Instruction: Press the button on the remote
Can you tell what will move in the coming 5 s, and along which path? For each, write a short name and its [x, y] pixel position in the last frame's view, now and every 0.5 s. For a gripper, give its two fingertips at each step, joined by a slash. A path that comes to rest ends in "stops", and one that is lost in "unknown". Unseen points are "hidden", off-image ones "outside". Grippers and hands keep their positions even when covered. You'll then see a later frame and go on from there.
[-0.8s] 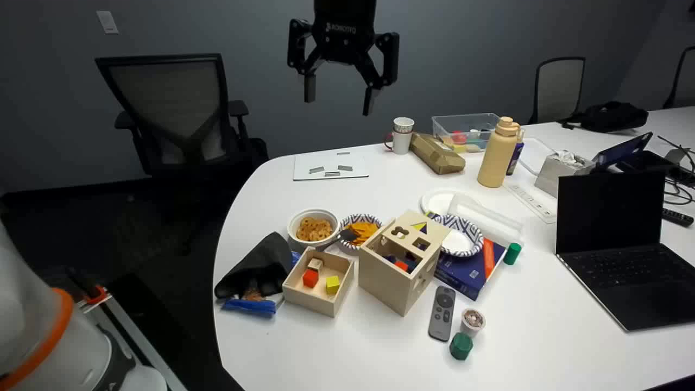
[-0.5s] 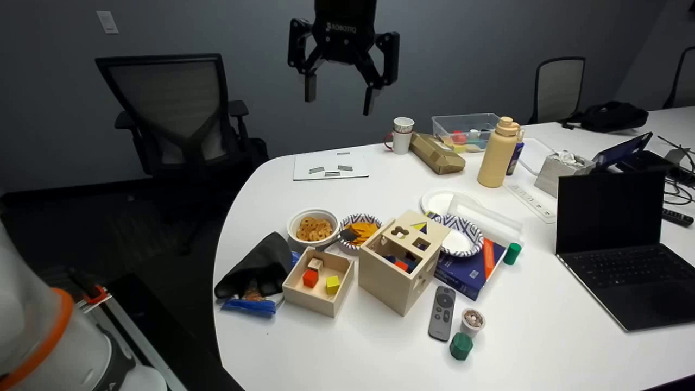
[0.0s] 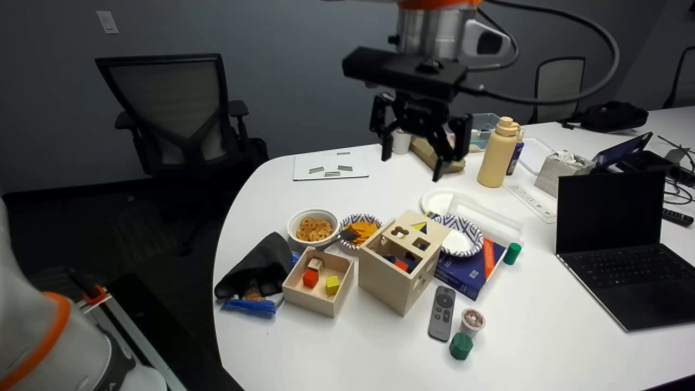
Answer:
gripper: [436, 179]/[388, 161] [486, 257]/[444, 228] [485, 280]/[461, 256] [467, 275]/[464, 271] [457, 273]/[457, 273] [455, 276]/[455, 276] [451, 290]/[451, 290] [446, 298]/[446, 298] [446, 302]/[446, 302] [451, 303]/[451, 302] [454, 301]/[454, 301]

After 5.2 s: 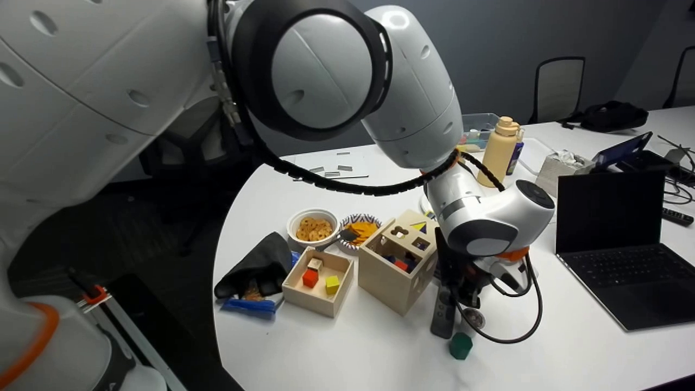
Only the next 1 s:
gripper: [454, 301]/[454, 301] [453, 301]/[453, 301] [467, 289]/[467, 289]

